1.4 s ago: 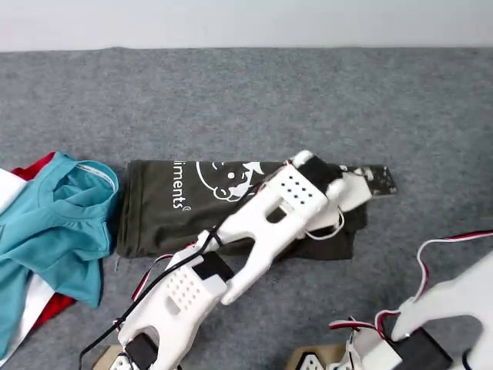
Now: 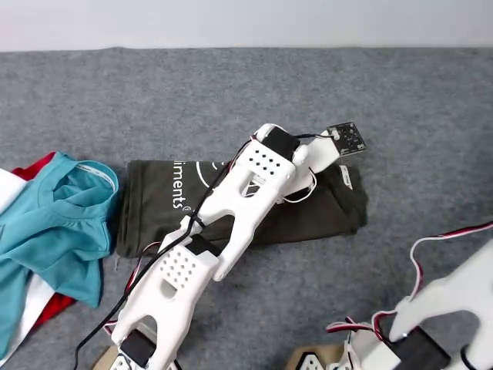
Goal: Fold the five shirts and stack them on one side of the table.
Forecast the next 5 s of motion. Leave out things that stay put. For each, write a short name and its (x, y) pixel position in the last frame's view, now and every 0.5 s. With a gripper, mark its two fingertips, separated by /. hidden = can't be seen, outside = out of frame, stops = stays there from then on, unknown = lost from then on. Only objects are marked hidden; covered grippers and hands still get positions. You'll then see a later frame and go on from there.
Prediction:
dark olive printed T-shirt: (240, 206) (240, 206) (240, 206) (240, 206) (240, 206) (240, 206) (240, 206) (240, 206) (246, 205) (269, 204) (289, 204)
left gripper: (295, 210)/(288, 203) (281, 215)/(274, 209) (268, 221)/(260, 215) (241, 218)/(231, 212) (196, 201)/(180, 196) (154, 207)/(134, 202) (140, 218)/(120, 213) (141, 218)/(125, 215) (148, 204)/(142, 202) (209, 192)/(202, 189) (263, 185)/(257, 182)
right gripper: outside outside outside outside outside (481, 258)/(491, 264) (480, 261)/(490, 266) (478, 264)/(488, 270) (477, 265)/(487, 270) (472, 267)/(483, 272) (467, 268)/(477, 273)

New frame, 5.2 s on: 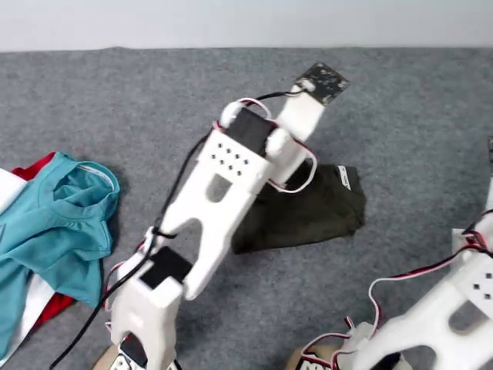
left gripper: (283, 183)/(277, 180) (253, 187)/(243, 183) (224, 190)/(209, 186) (193, 202)/(178, 198) (161, 219)/(148, 216) (129, 237)/(119, 235) stops
right gripper: (465, 268)/(475, 273) (435, 254)/(445, 258) (405, 240)/(416, 243) (373, 231)/(384, 233) (341, 226)/(351, 226) (309, 221)/(317, 220) (345, 222)/(354, 220) (301, 232)/(310, 230) (321, 233)/(330, 230) (324, 217)/(334, 214) (327, 202)/(339, 198)

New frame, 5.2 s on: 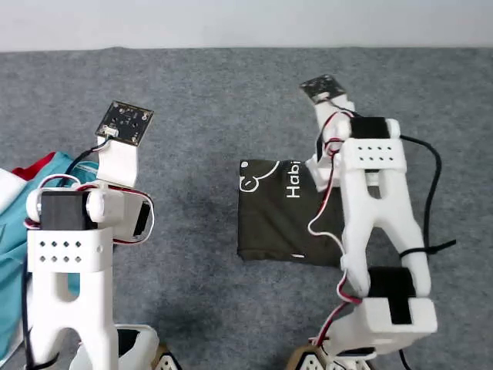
dark olive printed T-shirt: (300, 211) (300, 211) (304, 200) (306, 197) (305, 199) (304, 201) (304, 201) (304, 201) (303, 202) (319, 194) (332, 179)
right gripper: (328, 196)/(340, 192) (333, 192)/(344, 189) (343, 175)/(352, 172) (346, 166)/(358, 162) (344, 182)/(359, 178) (344, 226)/(356, 225) (352, 211)/(369, 209) (337, 200)/(360, 199) (333, 208)/(350, 207) (354, 195)/(363, 192) (363, 174)/(370, 168)

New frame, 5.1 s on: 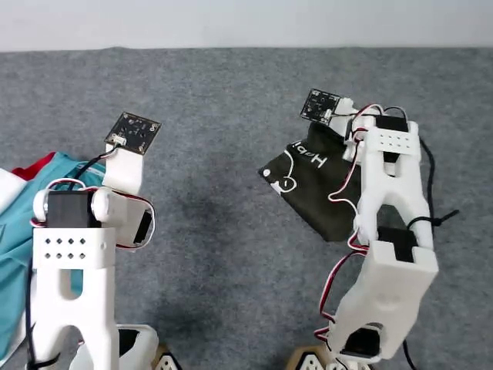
dark olive printed T-shirt: (334, 176) (334, 175) (334, 173) (334, 173) (334, 173) (334, 171) (383, 195) (449, 217) (456, 222) stops
right gripper: (364, 170)/(371, 163) (359, 166)/(373, 165) (354, 163)/(375, 166) (333, 167)/(354, 177) (321, 180)/(343, 192) (327, 184)/(336, 188) (385, 201)/(394, 203) (459, 218)/(467, 220) (468, 221)/(479, 224) (446, 224)/(461, 226) (414, 232)/(427, 236)

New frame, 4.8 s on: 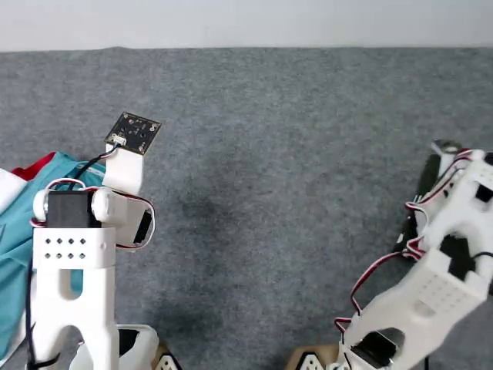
teal printed T-shirt: (52, 239) (52, 239) (52, 239) (52, 239) (52, 239) (51, 239) (50, 236) (53, 235) (83, 240) (106, 247) (106, 247)
left gripper: (129, 244)/(119, 242) (127, 244)/(116, 242) (93, 252)/(71, 250) (63, 257)/(35, 254) (48, 254)/(27, 252) (41, 256)/(31, 253) (33, 253)/(25, 251) (35, 247)/(28, 245) (104, 221)/(93, 218) (144, 207)/(130, 203) (81, 229)/(69, 226)
right gripper: (416, 233)/(428, 237) (410, 231)/(424, 234) (396, 252)/(409, 255) (385, 275)/(397, 278) (382, 281)/(394, 284) (381, 283)/(393, 286) (381, 283)/(393, 286) (381, 283)/(393, 286) (380, 287)/(391, 289) (365, 285)/(378, 285) (312, 267)/(327, 260)

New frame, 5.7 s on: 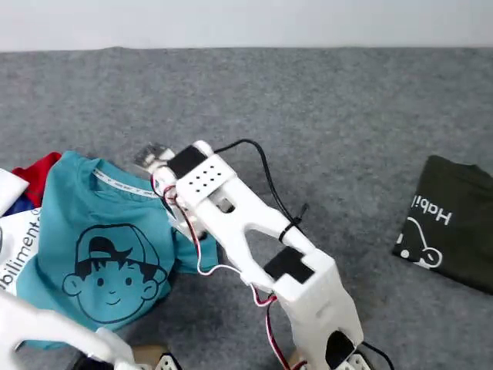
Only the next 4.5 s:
teal printed T-shirt: (106, 247) (104, 248) (103, 248) (106, 247) (107, 244) (183, 188) (211, 187) (211, 187) (212, 184) (213, 178)
left gripper: (0, 274)/(0, 271) (0, 274)/(0, 271) (0, 274)/(0, 271) (0, 274)/(0, 271) (0, 274)/(0, 271) (0, 270)/(0, 267) (77, 236)/(60, 234) (144, 246)/(117, 234) (158, 246)/(135, 234) (146, 224)/(137, 219)
right gripper: (193, 242)/(210, 227) (166, 244)/(182, 227) (153, 240)/(169, 218) (169, 224)/(176, 217) (179, 198)/(185, 193) (284, 140)/(291, 137) (325, 142)/(340, 137) (328, 143)/(346, 139) (330, 160)/(348, 156) (331, 167)/(350, 163)

